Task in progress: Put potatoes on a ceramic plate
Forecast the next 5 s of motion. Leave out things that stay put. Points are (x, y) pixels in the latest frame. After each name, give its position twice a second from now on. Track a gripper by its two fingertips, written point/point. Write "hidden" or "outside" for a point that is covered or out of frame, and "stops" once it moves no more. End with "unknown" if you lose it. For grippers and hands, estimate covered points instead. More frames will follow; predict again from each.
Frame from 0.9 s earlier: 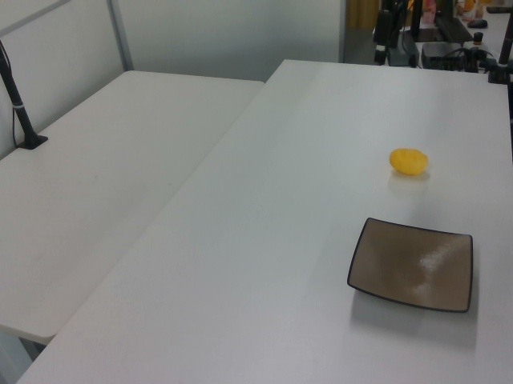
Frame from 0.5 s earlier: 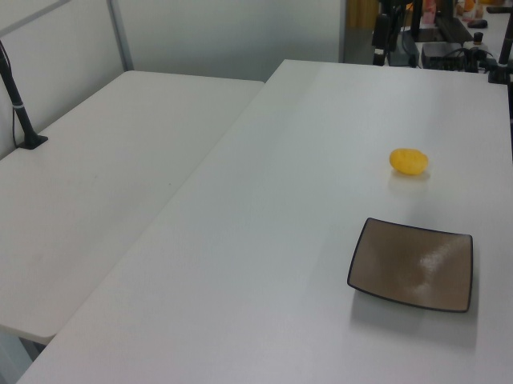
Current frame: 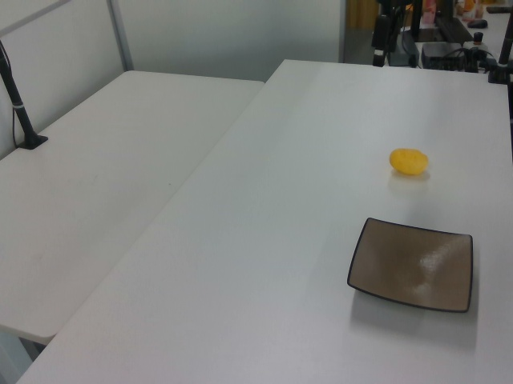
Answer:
yellow potato: (409, 162) (409, 162) (409, 162) (409, 162) (409, 162) (409, 162) (409, 162) (409, 162) (408, 162) (408, 158) (406, 135)
gripper: (389, 53)/(378, 67) (389, 53)/(378, 67) (389, 61)/(379, 75) (422, 78)/(414, 95) (459, 92)/(453, 110) (446, 108)/(437, 127) (428, 127)/(422, 146) (415, 143)/(410, 162) (410, 159)/(405, 178) (408, 164)/(405, 177) (406, 137)/(403, 149)

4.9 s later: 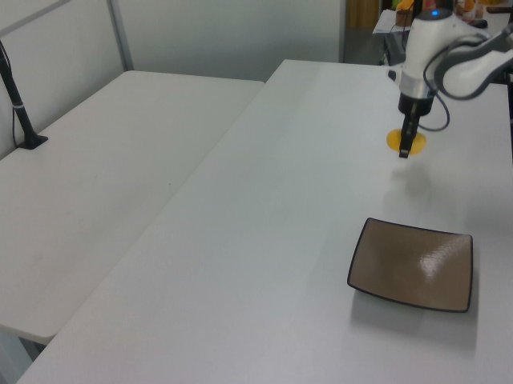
yellow potato: (406, 142) (405, 86) (402, 79) (405, 112) (408, 167) (407, 218) (408, 250) (413, 259) (416, 264) stops
gripper: (406, 143)/(403, 156) (406, 90)/(402, 101) (402, 84)/(399, 94) (403, 118)/(403, 130) (416, 172)/(414, 188) (408, 224)/(405, 241) (411, 251)/(408, 270) (404, 231)/(398, 260) (394, 143)/(376, 164) (397, 79)/(372, 91) (393, 65)/(384, 81)

